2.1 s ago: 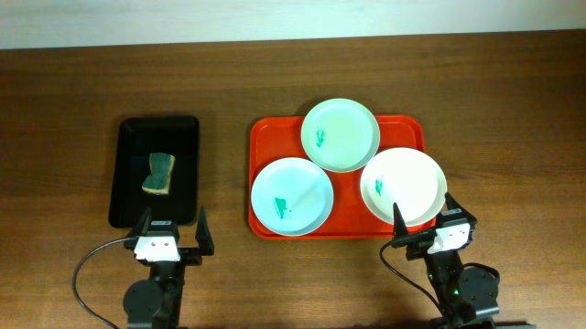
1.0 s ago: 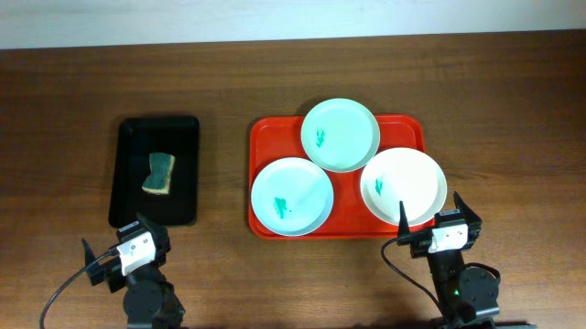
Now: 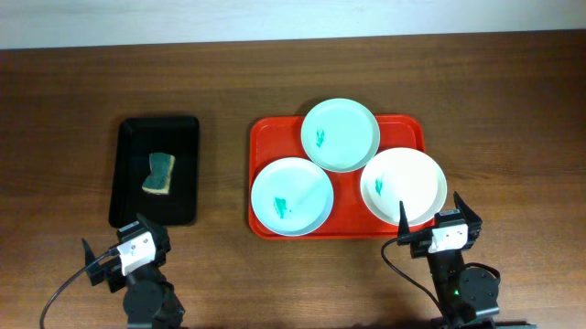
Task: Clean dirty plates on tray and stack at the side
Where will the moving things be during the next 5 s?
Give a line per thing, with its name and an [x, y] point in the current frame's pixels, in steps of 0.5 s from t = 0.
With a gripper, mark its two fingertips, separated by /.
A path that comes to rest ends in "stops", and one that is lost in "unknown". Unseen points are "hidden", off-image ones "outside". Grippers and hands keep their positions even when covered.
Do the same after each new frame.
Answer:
robot's left gripper: [86, 240]/[137, 217] [86, 240]/[137, 217] [86, 240]/[137, 217] [86, 240]/[137, 217] [86, 240]/[137, 217] [86, 240]/[137, 217] [157, 204]/[208, 209] [185, 194]/[235, 218] [157, 159]/[211, 169] [144, 157]/[189, 147] [142, 169]/[182, 158]

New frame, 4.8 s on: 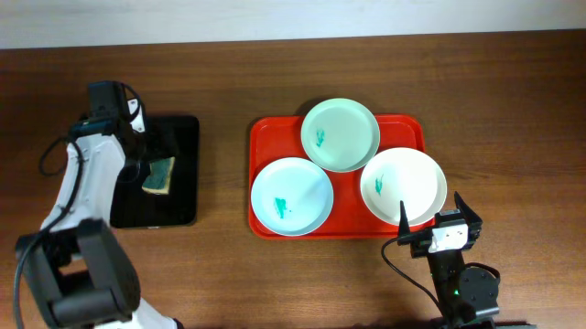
green and yellow sponge: [159, 174] [159, 176] [159, 178] [159, 179] [160, 180] [160, 179] [160, 179] [159, 179] [147, 161] [147, 154] [146, 146]
robot's left gripper: [133, 160]/[175, 147] [152, 174]/[176, 168] [145, 187]/[184, 178] [148, 191]/[179, 185] [164, 196]/[167, 195] [141, 180]/[181, 172] [154, 167]/[165, 165] [149, 185]/[173, 180] [154, 170]/[154, 170] [139, 136]/[139, 136] [145, 140]/[145, 140]

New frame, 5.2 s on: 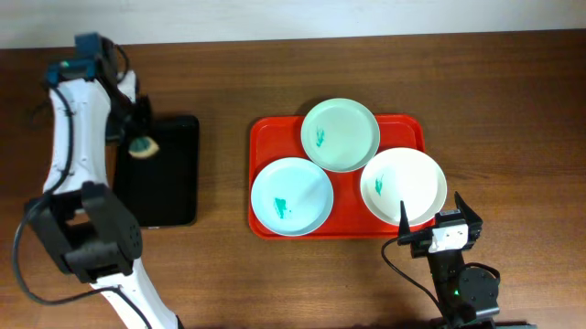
green and yellow sponge: [142, 137] [145, 139] [242, 167] [299, 194] [306, 199] stops
robot's left gripper: [145, 137]/[145, 137] [150, 138]/[150, 138] [261, 158]/[261, 158] [312, 198]/[312, 198] [286, 191]/[328, 193] [187, 160]/[238, 147] [159, 165]/[209, 148] stops
robot's right gripper: [403, 202]/[453, 193] [403, 202]/[453, 193] [403, 202]/[453, 193] [403, 202]/[453, 193] [403, 202]/[453, 193] [403, 202]/[453, 193] [359, 236]/[392, 202] [414, 236]/[464, 190] [401, 177]/[422, 170] [348, 181]/[368, 181] [329, 190]/[344, 188]

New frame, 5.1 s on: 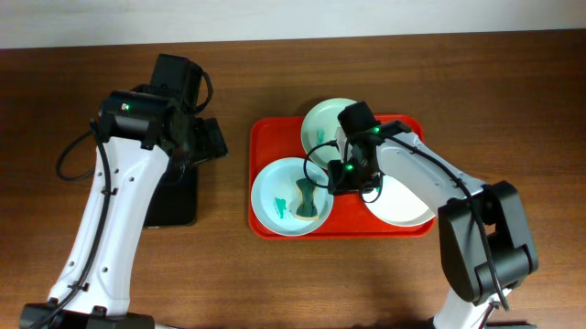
robot's left gripper: [162, 166]/[212, 148] [168, 165]/[212, 149] [210, 185]/[241, 178] [225, 209]/[252, 205] [261, 201]/[286, 201] [278, 198]/[299, 197] [298, 199]/[316, 198] [296, 196]/[315, 197] [302, 197]/[307, 197] [271, 198]/[271, 198] [297, 189]/[297, 189]
robot's right gripper: [329, 191]/[344, 189] [329, 192]/[341, 191] [331, 193]/[337, 192] [329, 194]/[331, 194] stops

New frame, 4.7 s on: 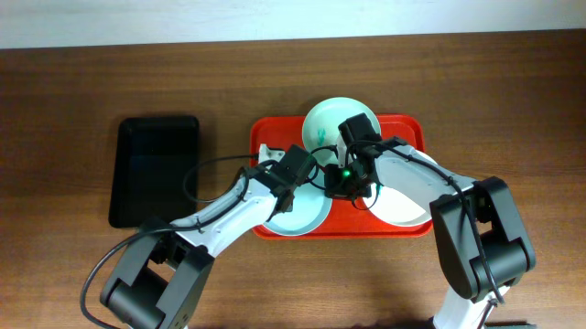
green and yellow sponge: hidden hidden hidden hidden [196, 165] [184, 168] stops
light blue plate: [291, 196] [291, 196] [291, 196] [294, 187] [303, 157] [313, 131] [327, 130] [419, 117] [488, 113] [475, 118] [471, 130]
robot's left gripper: [262, 193]/[262, 193] [297, 197]/[297, 197] [252, 193]/[252, 193] [240, 153]/[240, 153] [183, 161]/[183, 161] [176, 164]/[176, 164] stops
robot's right gripper: [326, 194]/[327, 194] [326, 194]/[328, 194] [326, 194]/[326, 194] [329, 186]/[330, 186] [344, 131]/[344, 131] [331, 105]/[331, 105] [346, 113]/[346, 113] [454, 112]/[454, 112] [530, 157]/[530, 157] [500, 144]/[502, 145] [486, 91]/[516, 111]

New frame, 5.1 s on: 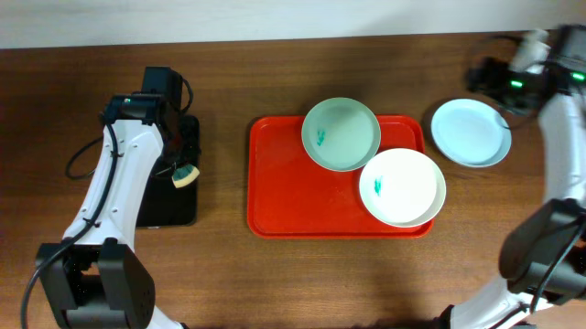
green and yellow sponge: [184, 168] [184, 168] [184, 167] [182, 162] [168, 159] [169, 171] [167, 172] [165, 173] [164, 171] [165, 161] [181, 145]
light green plate: [341, 134] [341, 134] [326, 145] [302, 178] stops
robot's left gripper: [176, 164]/[176, 164] [176, 164]/[176, 164] [176, 163]/[176, 163] [175, 154]/[175, 154] [158, 157]/[158, 157] [158, 173]/[165, 170] [154, 175]/[166, 170] [155, 176]/[164, 171] [158, 167]/[158, 167] [160, 166]/[160, 166] [195, 143]/[195, 143]
robot's right gripper: [455, 77]/[489, 91] [361, 129]/[389, 122] [359, 138]/[359, 138] [335, 168]/[335, 168] [338, 164]/[343, 163] [338, 164]/[344, 163] [334, 163]/[343, 161] [333, 163]/[343, 161] [333, 163]/[343, 161] [333, 162]/[343, 160] [340, 167]/[340, 167]

